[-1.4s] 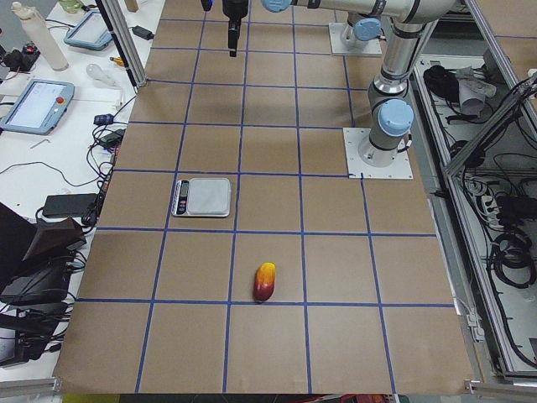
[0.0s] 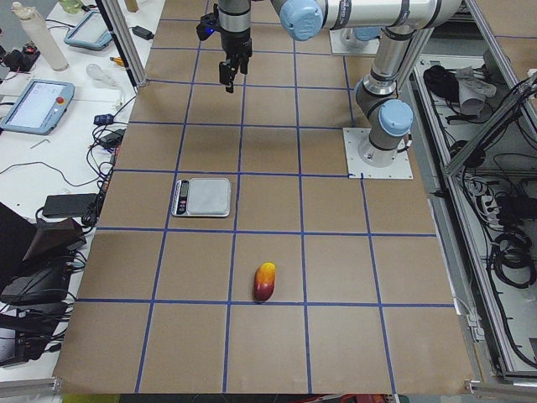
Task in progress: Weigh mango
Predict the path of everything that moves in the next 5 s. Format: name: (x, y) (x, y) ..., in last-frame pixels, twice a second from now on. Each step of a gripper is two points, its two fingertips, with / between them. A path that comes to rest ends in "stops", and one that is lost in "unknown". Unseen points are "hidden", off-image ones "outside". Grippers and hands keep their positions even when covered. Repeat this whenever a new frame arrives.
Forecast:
red-yellow mango: (265, 282) (265, 282) (265, 282) (265, 282) (265, 282) (265, 282) (264, 283) (264, 283) (263, 284) (233, 246) (204, 209)
black two-finger gripper: (230, 92)/(244, 74) (235, 150)/(258, 135) (239, 208)/(273, 196) (238, 250)/(272, 246) (241, 272)/(274, 273) (247, 280)/(279, 283) (249, 283)/(278, 285) (250, 284)/(276, 286) (251, 285)/(274, 287) (222, 248)/(245, 249) (193, 210)/(216, 211)

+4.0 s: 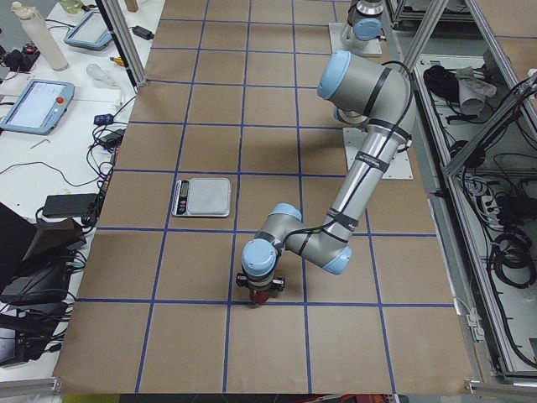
red-yellow mango: (263, 284) (233, 246) (204, 209) (198, 192) stops
black two-finger gripper: (251, 285)/(274, 287) (222, 248)/(245, 249) (193, 210)/(216, 211) (187, 194)/(209, 193) (190, 192)/(211, 190) (193, 188)/(216, 185) (198, 175)/(225, 170) (206, 160)/(235, 153) (224, 135)/(248, 121) (242, 110)/(262, 90) (246, 92)/(260, 72)

